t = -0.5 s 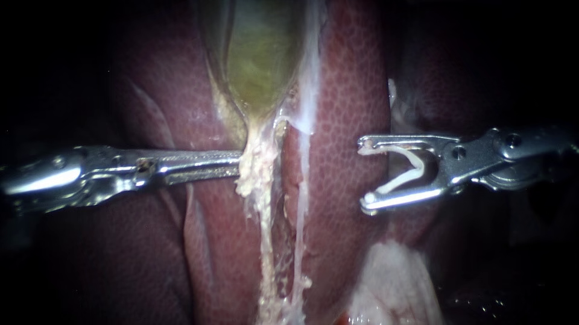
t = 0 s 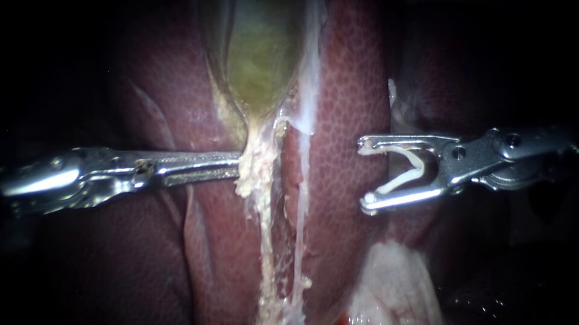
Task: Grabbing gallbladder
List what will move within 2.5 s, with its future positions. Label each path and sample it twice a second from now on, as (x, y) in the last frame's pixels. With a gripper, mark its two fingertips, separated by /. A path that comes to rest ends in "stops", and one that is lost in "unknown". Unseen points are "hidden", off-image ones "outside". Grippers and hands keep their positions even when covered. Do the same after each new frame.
left gripper: (255, 159)/(255, 169) (212, 146)/(216, 200) (220, 143)/(227, 209) (237, 152)/(242, 198) (253, 161)/(256, 186) (267, 168)/(268, 176)

